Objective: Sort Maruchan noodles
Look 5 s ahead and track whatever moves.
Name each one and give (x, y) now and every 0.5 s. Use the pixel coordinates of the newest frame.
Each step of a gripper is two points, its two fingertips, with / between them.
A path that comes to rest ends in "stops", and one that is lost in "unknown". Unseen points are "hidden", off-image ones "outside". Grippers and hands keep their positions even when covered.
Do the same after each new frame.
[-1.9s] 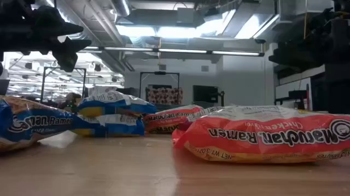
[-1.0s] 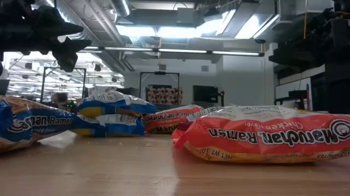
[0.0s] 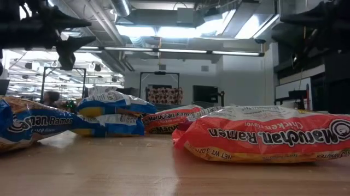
robot's left gripper: (96, 38)/(92, 25) (97, 33)/(94, 21) outside outside (144, 31)/(144, 18) (149, 39)/(152, 27) (144, 36)/(145, 18) (150, 29)/(149, 4) (113, 49)/(111, 28) (90, 75)/(81, 66) (91, 96)/(84, 93)
robot's right gripper: (282, 17)/(274, 33) (275, 28)/(272, 43) (276, 25)/(272, 41) (274, 33)/(271, 48) (274, 47)/(272, 61) stops

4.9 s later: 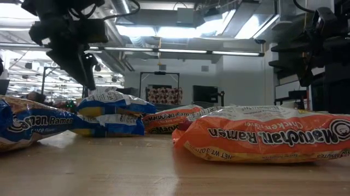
blue ramen packet: (116, 104) (116, 104) (114, 104) (109, 103) (115, 91) (124, 76) (113, 80) (105, 86) (104, 97) (103, 104) hidden
robot's left gripper: (94, 91)/(87, 86) (93, 103)/(85, 101) (93, 116)/(84, 116) (89, 115)/(89, 115) (97, 93)/(98, 93) (111, 70)/(111, 70) (104, 73)/(104, 73) (92, 82)/(92, 82) (97, 90)/(97, 90) (97, 93)/(102, 91) (111, 84)/(115, 82)

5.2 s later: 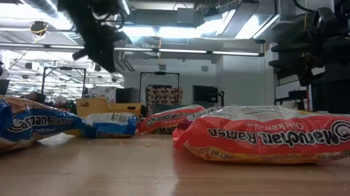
yellow plastic bin: (107, 112) (107, 112) (107, 112) (107, 112) (107, 112) (107, 112) (107, 112) (108, 112) (109, 112) (116, 112) (116, 112)
robot's left gripper: (113, 73)/(114, 73) (106, 78)/(107, 78) (99, 102)/(98, 102) (106, 111)/(107, 112) (111, 93)/(112, 94) (100, 79)/(102, 79) (92, 79)/(96, 81) (85, 92)/(88, 95) (91, 107)/(98, 109) (114, 111)/(124, 108) (117, 78)/(125, 71)

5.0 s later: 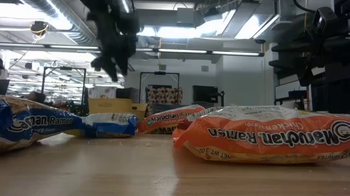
blue ramen packet: (102, 125) (102, 125) (102, 125) (104, 123) (112, 121) (131, 115) (143, 93) (139, 74) (127, 71) (114, 78) (109, 85)
robot's left gripper: (117, 82)/(126, 75) (107, 57)/(103, 45) (96, 99)/(82, 100) (101, 125)/(83, 129) (97, 134)/(86, 135) (96, 125)/(96, 125) (109, 95)/(109, 95) (117, 68)/(117, 68) (111, 72)/(111, 72) (119, 73)/(119, 73) (116, 87)/(116, 87)

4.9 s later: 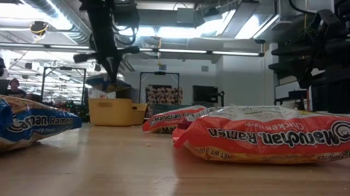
blue ramen packet: (108, 83) (112, 94) (112, 103) (112, 105) (112, 106) (113, 107) hidden hidden hidden hidden hidden
robot's left gripper: (114, 83)/(114, 83) (118, 94)/(118, 94) (120, 99)/(123, 97) (122, 90)/(127, 87) (114, 95)/(118, 94) (121, 114)/(124, 114) (127, 85)/(130, 84) (109, 21)/(109, 15) outside (14, 94)/outside (15, 109)/outside

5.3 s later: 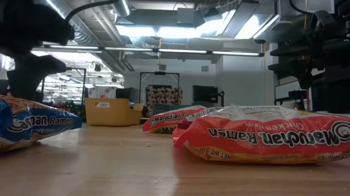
blue ramen packet: (31, 123) (31, 123) (29, 123) (25, 122) (31, 123) (39, 124) (39, 122) (67, 114) (115, 101) (137, 72) (121, 64)
robot's left gripper: (21, 112)/outside (18, 113)/outside outside outside outside outside outside (44, 103)/(44, 103) (100, 81)/(100, 81) (126, 57)/(126, 57) (121, 53)/(121, 53)

